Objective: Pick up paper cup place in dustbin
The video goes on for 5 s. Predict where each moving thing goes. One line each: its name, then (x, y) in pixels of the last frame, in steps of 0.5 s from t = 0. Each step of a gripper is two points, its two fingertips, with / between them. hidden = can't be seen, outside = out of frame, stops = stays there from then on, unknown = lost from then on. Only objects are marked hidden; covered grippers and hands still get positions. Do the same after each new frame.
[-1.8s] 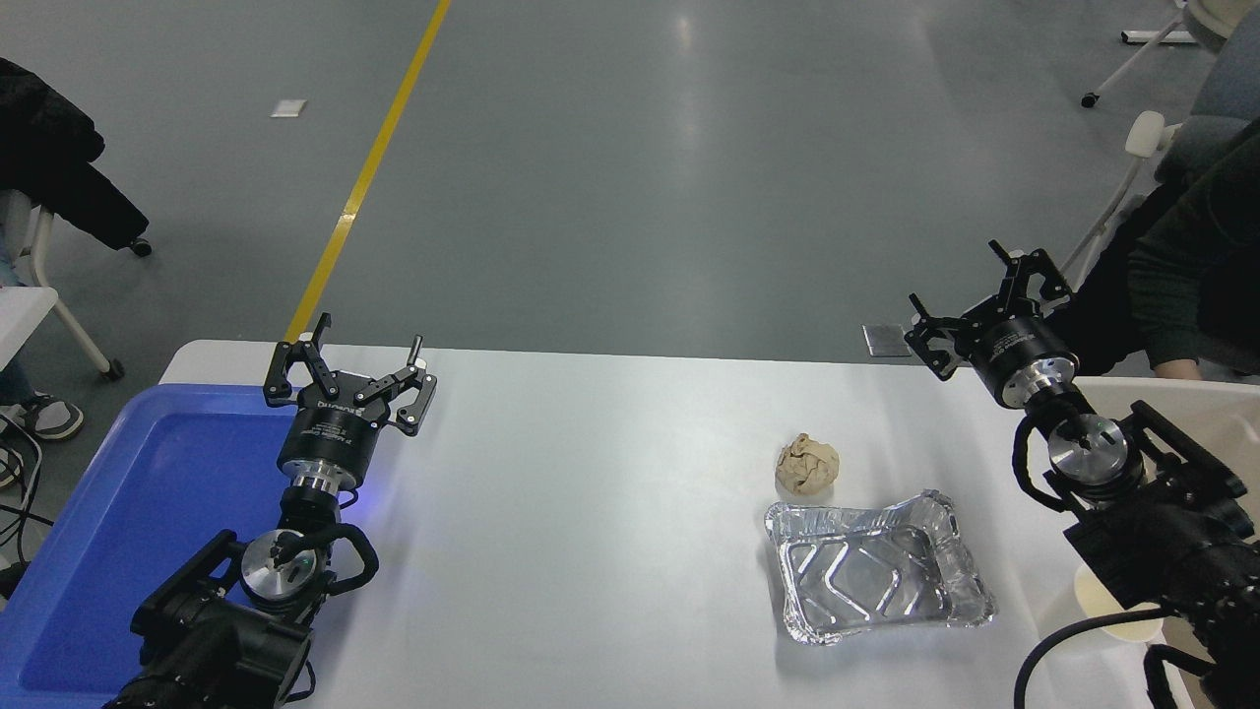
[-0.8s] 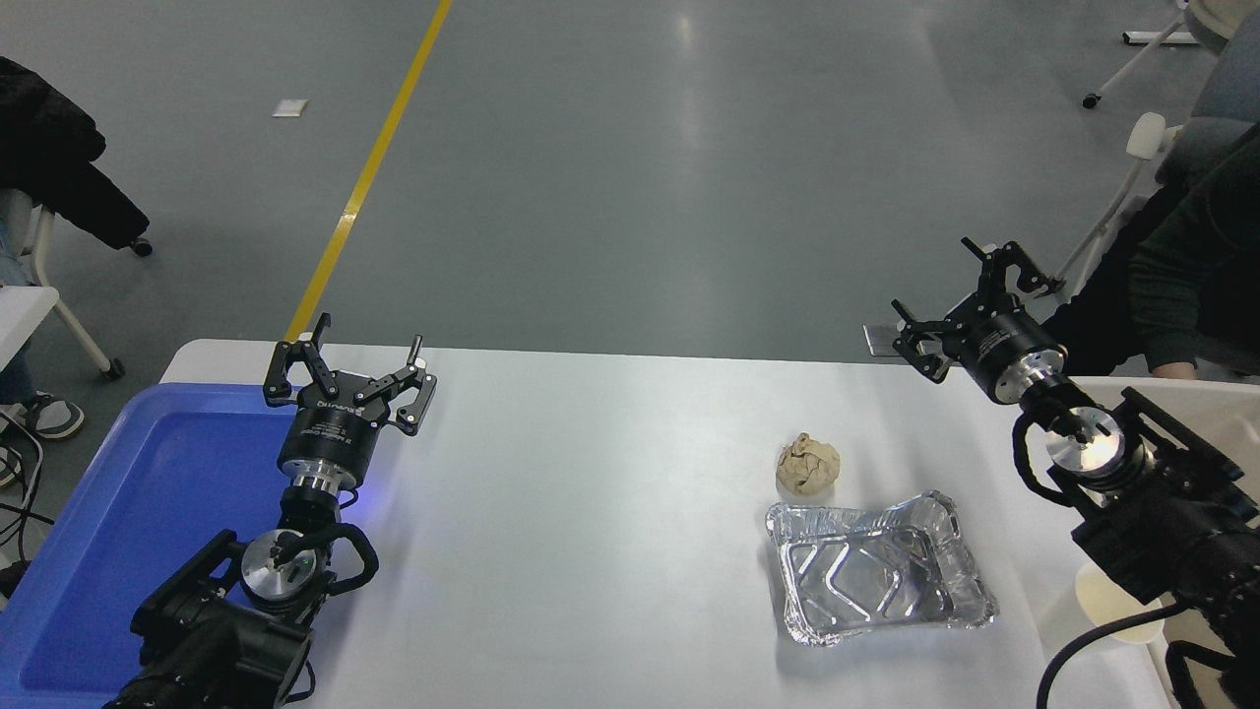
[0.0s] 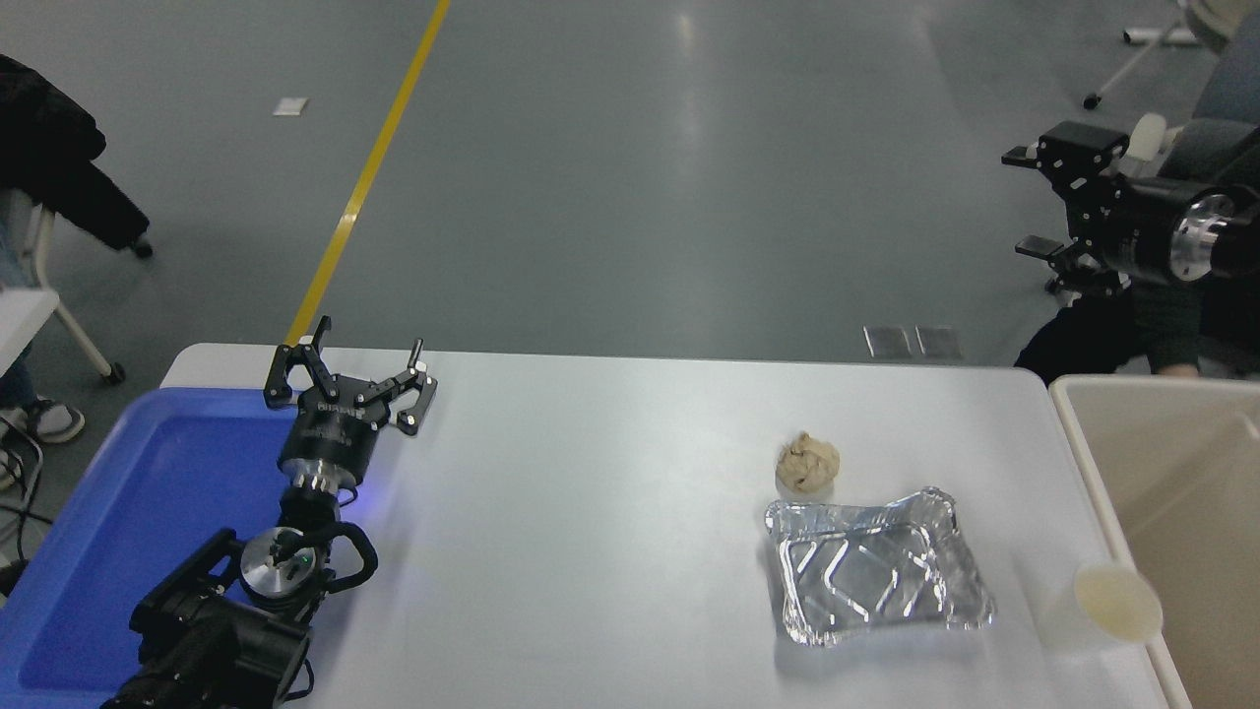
white paper cup: (1099, 609) (1099, 609) (1099, 609) (1099, 609) (1099, 609) (1099, 609) (1099, 609) (1099, 609) (1099, 609) (1105, 607) (1130, 594)
robot's right gripper: (1012, 161)/(1025, 242) (983, 234)/(1059, 277) (1013, 366)/(1120, 374) (1054, 401)/(1172, 409) (1131, 447)/(1250, 444) (1191, 532)/outside (1174, 563)/outside (1141, 580)/(1235, 574) (1120, 601)/(1207, 591) (1147, 605)/(1147, 605) (1152, 604)/(1152, 604)

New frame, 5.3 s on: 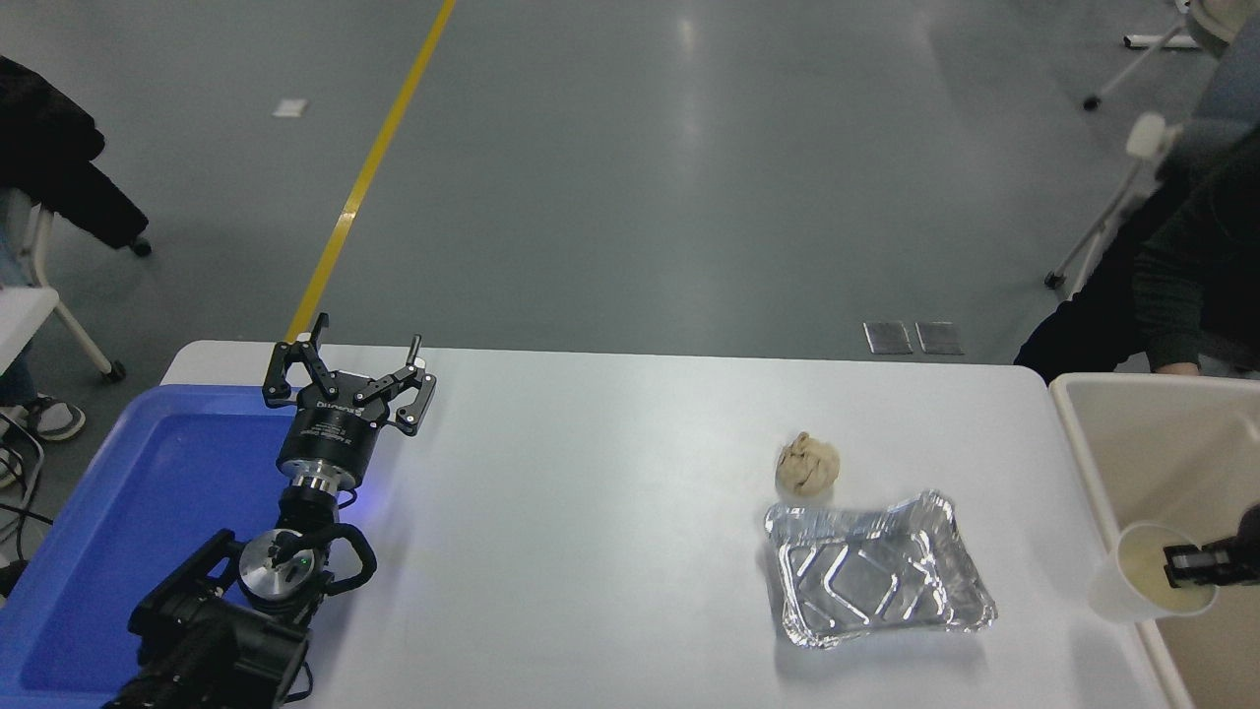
white paper cup: (1152, 573) (1187, 388) (1253, 286) hidden hidden (1248, 483) (1245, 543) (1158, 613) hidden hidden hidden
robot's right gripper: (1174, 573)/(1174, 573) (1229, 376)/(1229, 376) outside outside outside outside outside outside outside (1216, 251)/outside (1135, 168)/(1221, 203)

